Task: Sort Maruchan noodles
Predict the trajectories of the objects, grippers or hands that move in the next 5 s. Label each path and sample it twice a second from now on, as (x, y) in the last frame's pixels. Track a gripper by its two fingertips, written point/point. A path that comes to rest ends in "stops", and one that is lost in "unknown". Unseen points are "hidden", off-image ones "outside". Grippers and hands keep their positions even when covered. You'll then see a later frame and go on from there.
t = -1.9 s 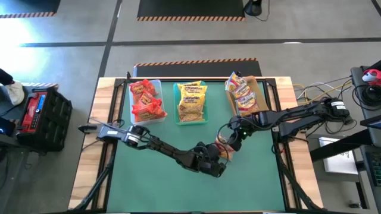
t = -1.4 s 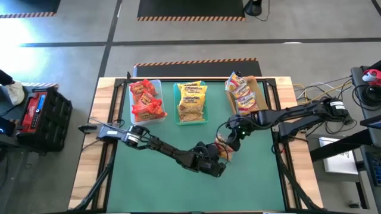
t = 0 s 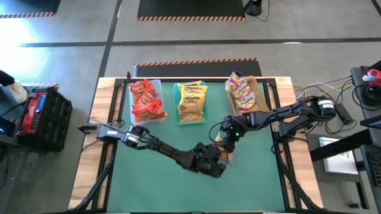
pink and yellow Maruchan noodle packet: (224, 148) (224, 148) (224, 148) (217, 140) (217, 130) (222, 115) (234, 105) (246, 106) (248, 110) stops
robot's left gripper: (217, 155)/(217, 155) (218, 152)/(218, 152) (215, 149)/(215, 149) (213, 151)/(213, 151) (212, 151)/(212, 151) (212, 151)/(212, 151) (212, 151)/(212, 151) (212, 151)/(212, 151) (212, 152)/(212, 152) (210, 153)/(210, 153) (198, 146)/(198, 146)
robot's right gripper: (222, 147)/(223, 144) (223, 146)/(224, 144) (224, 145)/(224, 145) (220, 137)/(221, 136) (219, 130)/(219, 130) (223, 115)/(223, 115) (235, 100)/(235, 100) (248, 106)/(248, 106) (253, 113)/(253, 111) (245, 106)/(246, 103) (239, 106)/(240, 103)

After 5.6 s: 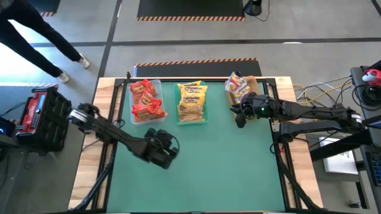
robot's left gripper: (174, 137)/(174, 137) (159, 129)/(159, 129) (152, 123)/(152, 123) (149, 119)/(149, 119) (148, 119)/(148, 119) (148, 119)/(148, 119) (148, 119)/(148, 119) (147, 119)/(147, 119) (147, 119)/(147, 119) (155, 132)/(155, 132) (154, 133)/(154, 133)
robot's right gripper: (230, 108)/(232, 106) (229, 113)/(230, 111) (229, 114)/(230, 113) (229, 113)/(230, 111) (230, 113)/(231, 111) (230, 113)/(231, 111) (234, 111)/(235, 109) (248, 103)/(247, 101) (250, 102)/(249, 100) (246, 104)/(246, 102) (246, 104)/(246, 102)

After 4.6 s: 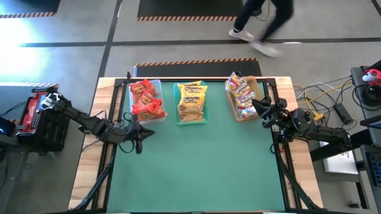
robot's left gripper: (155, 133)/(155, 133) (153, 132)/(153, 132) (150, 127)/(150, 127) (148, 122)/(148, 122) stops

